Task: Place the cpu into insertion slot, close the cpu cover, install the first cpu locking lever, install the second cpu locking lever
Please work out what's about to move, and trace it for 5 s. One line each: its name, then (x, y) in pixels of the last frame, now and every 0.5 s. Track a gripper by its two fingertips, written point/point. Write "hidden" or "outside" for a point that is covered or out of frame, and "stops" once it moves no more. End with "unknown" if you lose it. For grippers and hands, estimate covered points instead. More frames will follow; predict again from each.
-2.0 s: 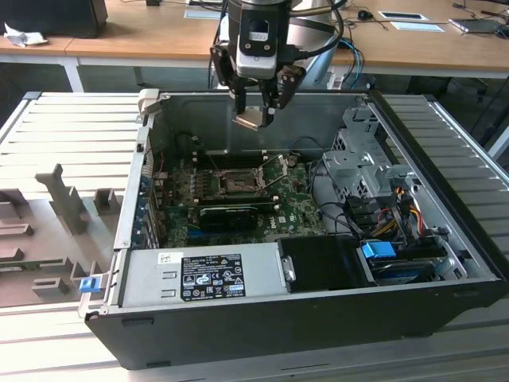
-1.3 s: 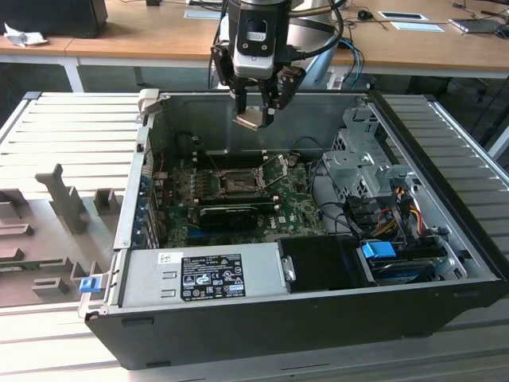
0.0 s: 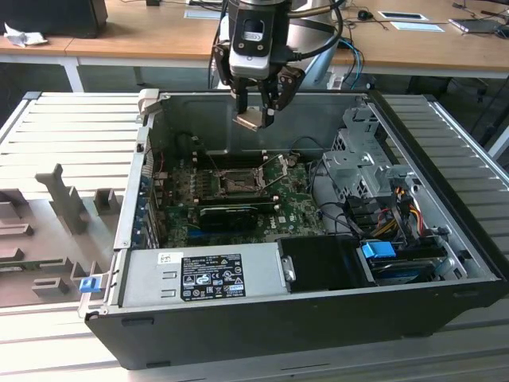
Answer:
silver CPU chip: (252, 119) (252, 119) (252, 119) (253, 119) (253, 119) (254, 120) (254, 122) (254, 124) (254, 125) (254, 128) (254, 131)
gripper: (266, 132)/(244, 121) (266, 132)/(244, 121) (266, 132)/(245, 121) (266, 133)/(245, 121) (266, 133)/(246, 121) (266, 135)/(247, 122) (265, 137)/(249, 123) (265, 139)/(250, 123) (264, 141)/(252, 125) (264, 142)/(253, 126) (263, 147)/(253, 130)

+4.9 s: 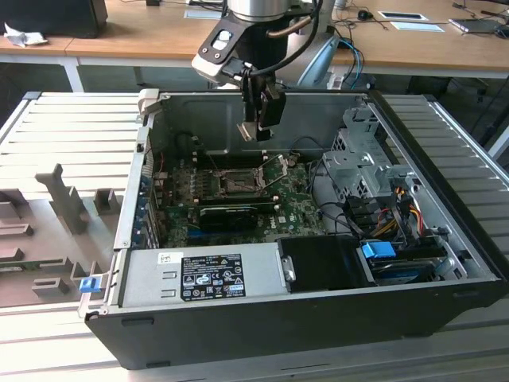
silver CPU chip: (254, 131) (254, 135) (254, 139) (254, 141) (254, 144) (254, 145) (253, 146) (253, 148) stops
gripper: (263, 146)/(253, 129) (262, 150)/(252, 133) (260, 155)/(254, 138) (259, 157)/(254, 140) (259, 160)/(254, 143) (259, 162)/(254, 145) (259, 163)/(254, 146) (259, 165)/(254, 148) stops

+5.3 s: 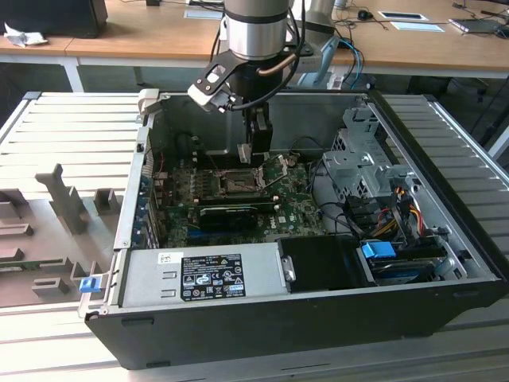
silver CPU chip: (253, 154) (252, 155) (252, 157) (252, 160) (252, 161) (252, 162) (251, 163) (251, 165) (251, 166) stops
gripper: (258, 169)/(254, 152) (258, 170)/(254, 153) (258, 173)/(254, 156) (257, 176)/(254, 159) (257, 177)/(254, 160) (257, 179)/(254, 161) (257, 180)/(254, 162) (257, 181)/(254, 163) (257, 183)/(253, 165) stops

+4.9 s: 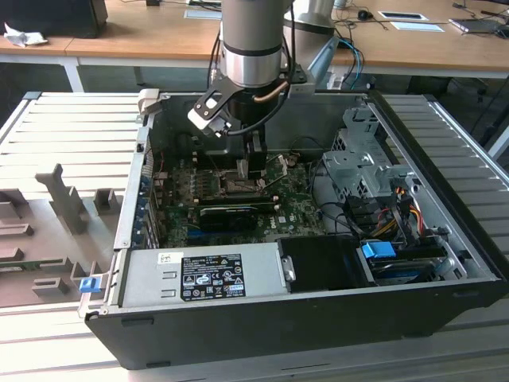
silver CPU chip: (251, 169) (249, 174) (248, 175) (247, 174) (245, 174) (244, 174) (243, 174) (243, 177) stops
gripper: (256, 185)/(253, 168) (254, 190)/(251, 173) (253, 191)/(250, 174) (252, 190)/(249, 173) (250, 190)/(247, 173) (249, 190)/(246, 173) (247, 190)/(244, 173) (246, 193)/(243, 176) stops

